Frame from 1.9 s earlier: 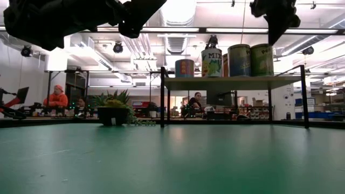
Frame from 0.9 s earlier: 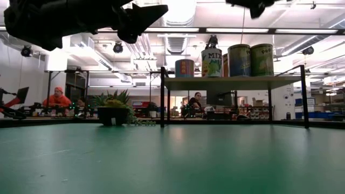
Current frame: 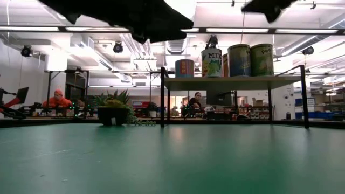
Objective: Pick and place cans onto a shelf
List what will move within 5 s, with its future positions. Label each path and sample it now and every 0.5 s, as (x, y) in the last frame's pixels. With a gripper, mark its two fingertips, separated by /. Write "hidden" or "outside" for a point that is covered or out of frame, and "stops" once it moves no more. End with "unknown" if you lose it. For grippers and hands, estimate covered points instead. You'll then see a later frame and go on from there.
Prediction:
robot's left gripper: (184, 34)/(189, 26) (177, 11)/(177, 1) outside outside outside outside outside (128, 12)/outside (130, 14)/outside (132, 9)/outside (132, 9)/outside
robot's right gripper: (240, 7)/(240, 8) (265, 60)/(265, 60) (302, 72)/(302, 72) (303, 75)/(303, 75) (299, 73)/(299, 73) (298, 72)/(298, 72) (283, 65)/(283, 65) (241, 12)/(241, 12) (292, 59)/(292, 59) outside outside

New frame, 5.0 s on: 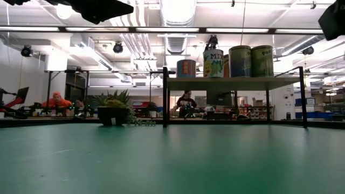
short green can: hidden hidden (340, 113) (282, 34) (290, 41) (285, 53) (284, 59) (285, 62) (287, 65) (288, 67) (286, 68)
robot's right gripper: outside outside outside (280, 36)/(284, 48) (283, 43)/(294, 46) (284, 59)/(285, 58) (286, 63)/(285, 62) (290, 53)/(301, 54) (281, 64)/(296, 61) (279, 58)/(293, 56) (296, 59)/(304, 60)

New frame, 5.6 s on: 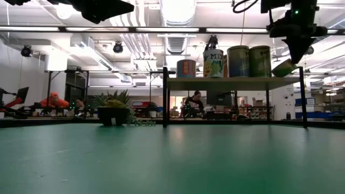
short green can: (284, 68) (284, 69) (279, 70) (277, 72) (276, 73) (276, 75) (276, 75) (277, 74) stops
robot's right gripper: (293, 66)/(293, 66) (294, 65)/(294, 65) (288, 60)/(288, 60) (287, 58)/(287, 58) (279, 60)/(279, 60) (275, 66)/(275, 66) (276, 70)/(276, 70) (281, 61)/(281, 61) (278, 69)/(278, 69) (282, 66)/(282, 66) (279, 69)/(279, 69)

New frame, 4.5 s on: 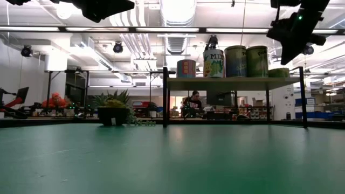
robot's left gripper: (132, 4)/outside (133, 4)/outside (133, 2)/outside (117, 8)/outside (94, 19)/(89, 14) (85, 10)/(85, 10) (80, 27)/(80, 27) (78, 30)/(78, 30) (81, 42)/(81, 42) stops
robot's right gripper: (282, 67)/(282, 67) (279, 67)/(279, 67) (280, 70)/(280, 70) (281, 54)/(281, 54) (273, 27)/(273, 27) (276, 3)/(276, 3) (270, 26)/(270, 26) (270, 27)/(270, 27) (268, 31)/(268, 31) (268, 31)/(268, 31) (266, 54)/(266, 54)

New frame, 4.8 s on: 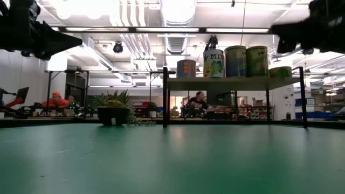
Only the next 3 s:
robot's right gripper: (268, 37)/(268, 37) (268, 67)/(268, 67) stops

